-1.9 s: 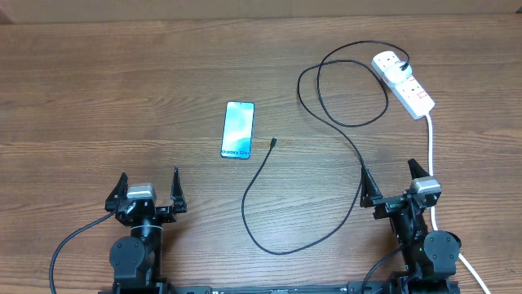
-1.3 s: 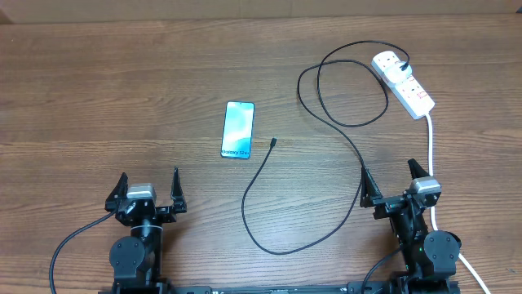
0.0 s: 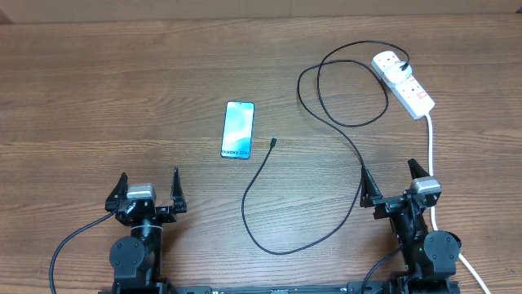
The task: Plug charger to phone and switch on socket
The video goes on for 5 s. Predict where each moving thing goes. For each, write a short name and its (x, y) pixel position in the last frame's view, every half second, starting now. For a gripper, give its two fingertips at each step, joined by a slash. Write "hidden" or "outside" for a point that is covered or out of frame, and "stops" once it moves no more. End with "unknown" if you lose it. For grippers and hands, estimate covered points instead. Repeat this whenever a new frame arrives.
robot's left gripper: (127, 175)/(172, 171) (136, 173)/(180, 172) (156, 164)/(187, 167) (138, 157)/(172, 173) (109, 135)/(156, 156) (127, 90)/(178, 96) (141, 103)/(190, 104) (171, 110)/(217, 112) (189, 125)/(231, 117) (194, 131)/(237, 129) (197, 124)/(238, 121)

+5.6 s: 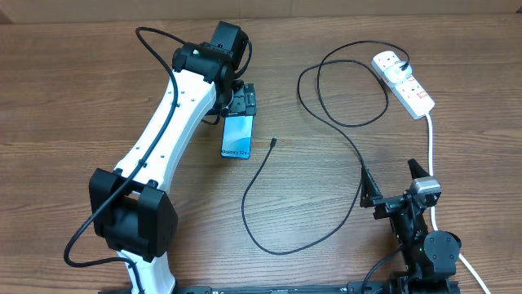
robot's left gripper: (203, 113)/(244, 109) (204, 116)/(244, 112) (204, 119)/(244, 115) (195, 117)/(234, 111) (200, 121)/(238, 116) (215, 124)/(252, 122) (216, 122)/(253, 120) (217, 120)/(254, 118) (218, 119)/(255, 118) (219, 127)/(254, 126) (219, 129)/(255, 131)

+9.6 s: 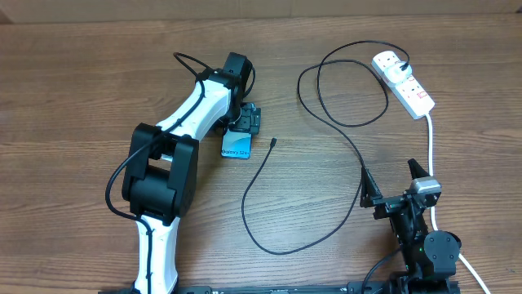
robot's left gripper: (217, 127)/(251, 129) (217, 128)/(251, 130) (218, 128)/(252, 131) (223, 129)/(257, 133) (221, 130)/(256, 132) (221, 129)/(254, 131) (223, 129)/(252, 130) (224, 129)/(251, 130) (224, 128)/(250, 130) (224, 129)/(249, 130) (228, 133)/(252, 132)

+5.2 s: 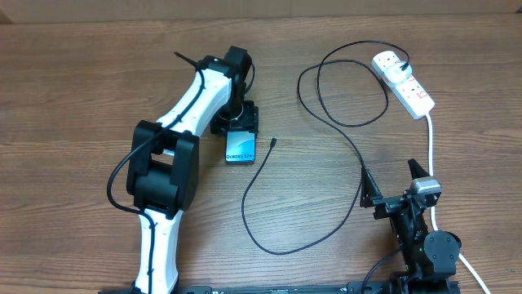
blue-screen smartphone: (241, 132) (253, 119) (262, 103) (254, 92) (246, 87) (244, 87) (244, 87) (249, 90) (261, 100) hidden hidden
robot's left gripper: (228, 134)/(252, 132) (246, 128)/(264, 115) (259, 110)/(265, 87) (254, 101)/(255, 75) (244, 97)/(244, 71) (244, 97)/(244, 71) (244, 97)/(244, 70) (246, 100)/(245, 73) (265, 113)/(268, 85) (265, 115)/(269, 87) (265, 117)/(271, 91)
robot's right gripper: (366, 167)/(409, 160) (366, 167)/(409, 160) (366, 167)/(409, 160) (366, 167)/(409, 160) (333, 196)/(359, 172) (345, 205)/(362, 173) (338, 163)/(351, 151) (286, 161)/(320, 155) (253, 107)/(297, 109) (266, 106)/(301, 113) (262, 111)/(292, 118)

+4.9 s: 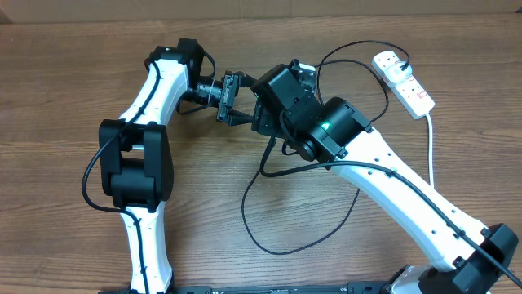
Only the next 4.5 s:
robot's left gripper: (264, 116)/(270, 90) (268, 120)/(276, 95) (268, 119)/(276, 93) (269, 118)/(276, 93) (268, 119)/(276, 92) (269, 116)/(277, 88) (271, 110)/(277, 84) (272, 103)/(275, 89) (274, 93)/(274, 93) (270, 81)/(270, 81)
robot's right gripper: (262, 112)/(291, 118) (267, 113)/(288, 119) (272, 113)/(284, 116) (274, 111)/(281, 113) (278, 112)/(278, 112) (282, 109)/(282, 110) (279, 108)/(280, 112) (273, 107)/(273, 109) (271, 102)/(273, 113) (264, 94)/(285, 111)

